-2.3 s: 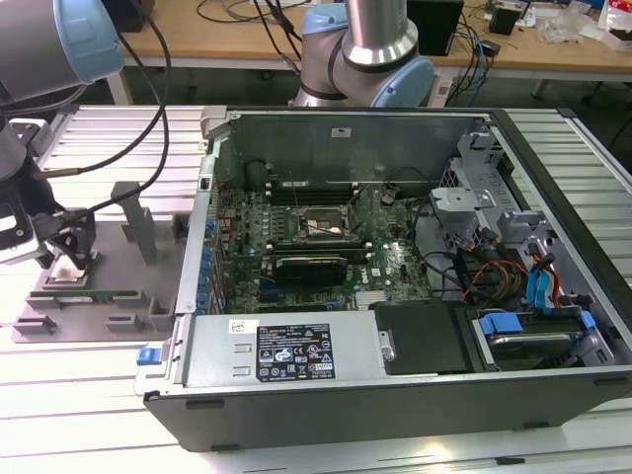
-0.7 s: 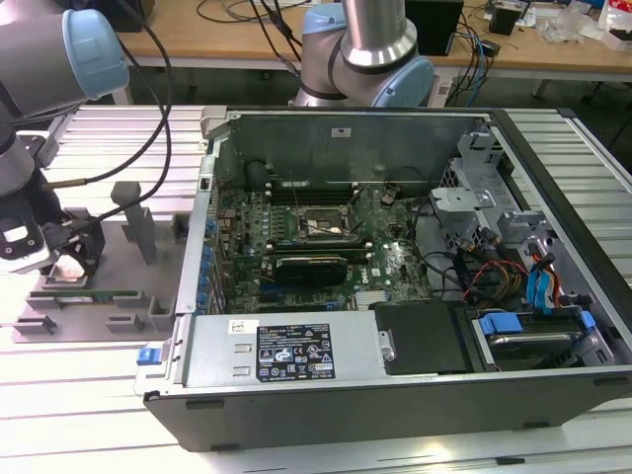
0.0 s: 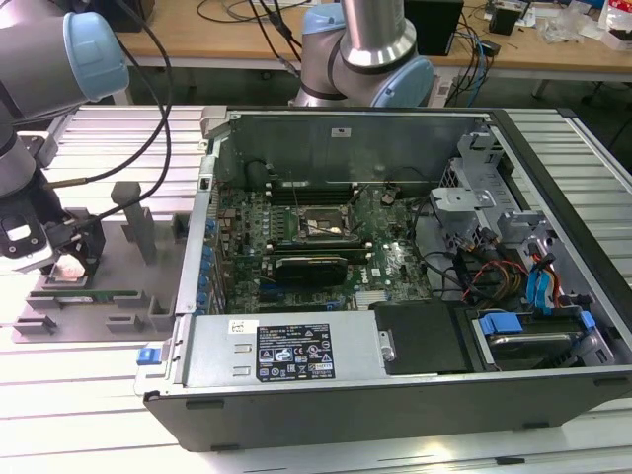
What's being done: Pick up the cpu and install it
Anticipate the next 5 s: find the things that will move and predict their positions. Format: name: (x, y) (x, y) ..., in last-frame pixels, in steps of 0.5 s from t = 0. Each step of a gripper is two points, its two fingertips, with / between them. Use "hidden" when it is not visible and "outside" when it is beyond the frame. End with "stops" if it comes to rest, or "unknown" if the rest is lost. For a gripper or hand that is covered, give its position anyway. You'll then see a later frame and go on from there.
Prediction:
silver square CPU: (71, 268) (71, 268) (71, 268) (71, 268) (71, 268) (69, 265) (66, 260) (58, 251) (50, 241) (41, 231) (32, 221)
gripper: (98, 273)/(57, 274) (97, 273)/(57, 274) (97, 273)/(58, 274) (95, 273)/(60, 274) (94, 273)/(61, 274) (93, 272)/(61, 273) (90, 267)/(57, 268) (85, 260)/(51, 261) (78, 249)/(43, 250) (71, 238)/(34, 239) (64, 228)/(26, 228)

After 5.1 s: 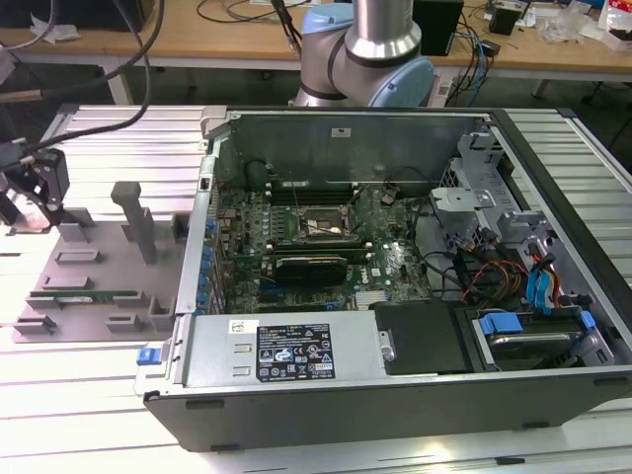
silver square CPU: (31, 219) hidden hidden hidden hidden hidden (6, 151) (27, 151) (47, 151) (66, 151) (89, 151)
gripper: (62, 226)/(24, 226) (54, 213)/(15, 213) (37, 188)/outside (24, 168)/outside (20, 162)/outside (26, 162)/outside (39, 162)/outside (61, 161)/(16, 161) (81, 161)/(37, 161) (100, 161)/(56, 161) (127, 160)/(83, 160)

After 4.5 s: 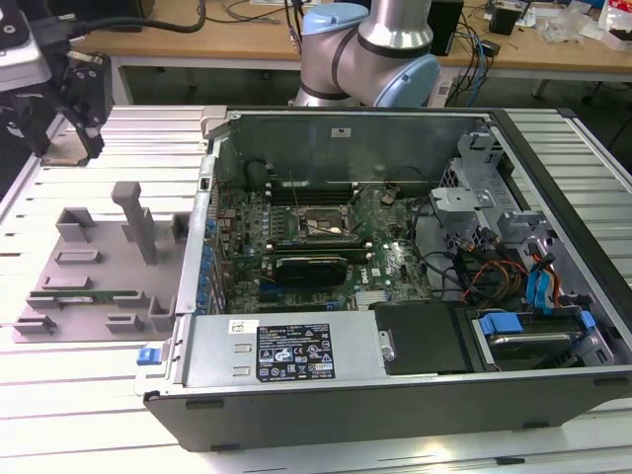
silver square CPU: (66, 151) (89, 151) (112, 150) (135, 150) (149, 150) (173, 149) (195, 149) (216, 149) (231, 149) (251, 149) (274, 149)
gripper: (100, 161)/(56, 161) (127, 160)/(83, 160) (145, 160)/(102, 160) (166, 160)/(124, 160) (181, 159)/(138, 159) (201, 159)/(158, 159) (221, 159)/(179, 159) (240, 158)/(199, 158) (254, 158)/(213, 158) (271, 158)/(230, 158) (298, 157)/(257, 157)

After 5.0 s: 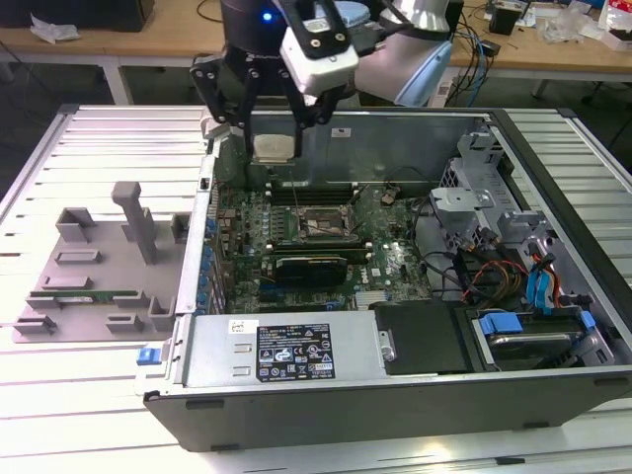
silver square CPU: (274, 149) (292, 149) (304, 149) (309, 156) (311, 163) (311, 171) (311, 179) (311, 186) (311, 193) stops
gripper: (298, 157)/(257, 157) (320, 157)/(280, 157) (327, 157)/(287, 157) (328, 161)/(289, 161) (331, 167)/(292, 167) (331, 175)/(294, 175) (331, 182)/(294, 182) (330, 189)/(294, 190) (330, 200)/(294, 201) stops

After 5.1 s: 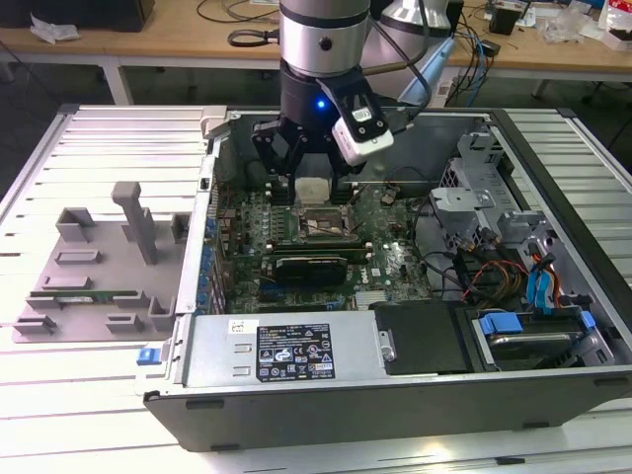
silver square CPU: (312, 192) (319, 180) stops
gripper: (330, 196)/(296, 196) (336, 185)/(304, 186) (336, 181)/(304, 181) (335, 181)/(304, 181) (335, 181)/(304, 181) (335, 181)/(304, 181) (336, 182)/(304, 180) (336, 183)/(305, 179) stops

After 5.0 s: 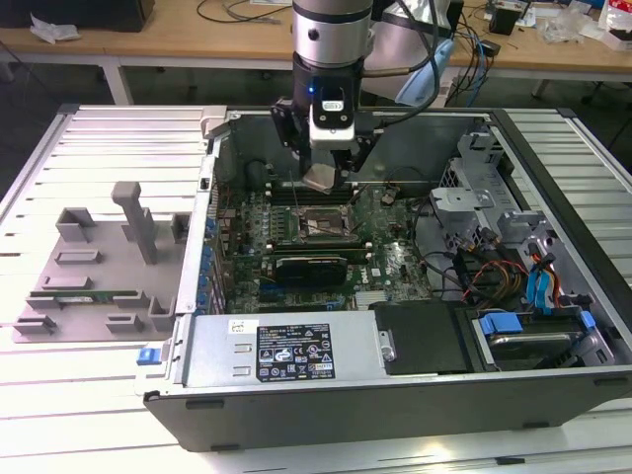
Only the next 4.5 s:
silver square CPU: (320, 179) (320, 179) (320, 179) (321, 180) (322, 180) (322, 181) (323, 182) (324, 185) (324, 190) (325, 194)
gripper: (337, 187)/(308, 177) (336, 189)/(310, 176) (335, 191)/(311, 175) (334, 192)/(313, 175) (332, 194)/(316, 175) (330, 196)/(319, 175) (328, 197)/(321, 175) (330, 200)/(324, 178) (329, 204)/(325, 182) (329, 208)/(324, 186)

